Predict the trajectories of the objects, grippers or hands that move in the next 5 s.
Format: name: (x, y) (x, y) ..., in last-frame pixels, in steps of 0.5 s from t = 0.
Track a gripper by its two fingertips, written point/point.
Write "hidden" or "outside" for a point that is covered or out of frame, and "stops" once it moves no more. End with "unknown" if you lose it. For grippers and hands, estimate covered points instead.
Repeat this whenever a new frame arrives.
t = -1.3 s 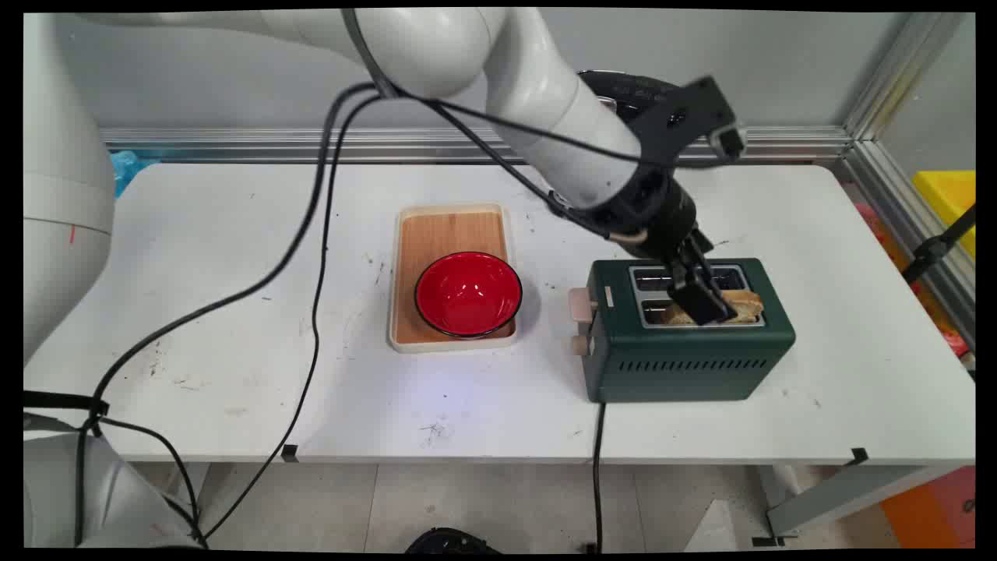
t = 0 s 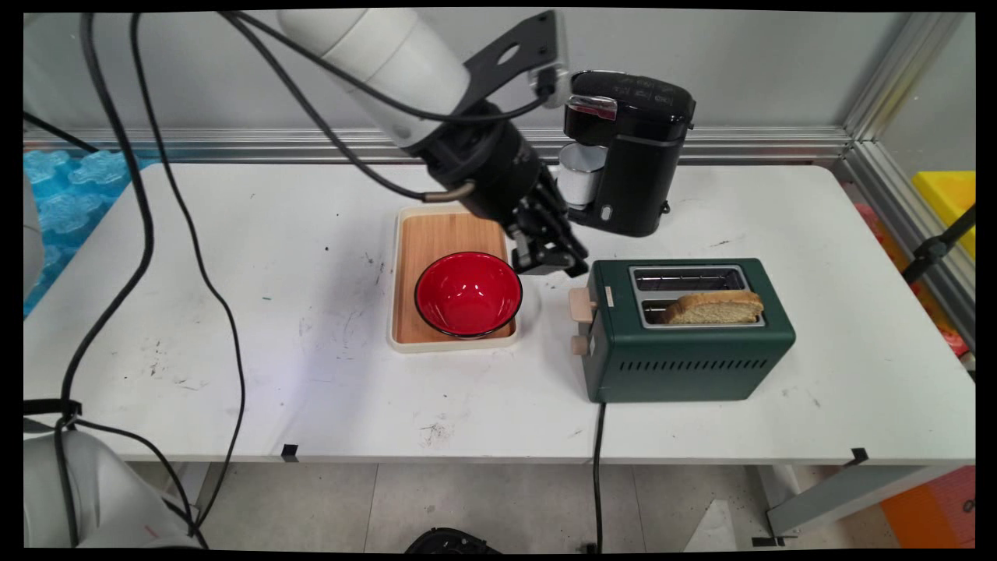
beige toaster lever: (581, 304) (581, 304) (581, 304) (581, 304) (581, 304) (581, 309) (582, 318) (582, 327) stops
black robot gripper: (580, 274)/(578, 254) (555, 276)/(554, 260) (548, 279)/(546, 266) (566, 283)/(563, 271) (580, 289)/(576, 278) (586, 299)/(583, 289) (583, 311)/(580, 302) (579, 323)/(576, 314) stops

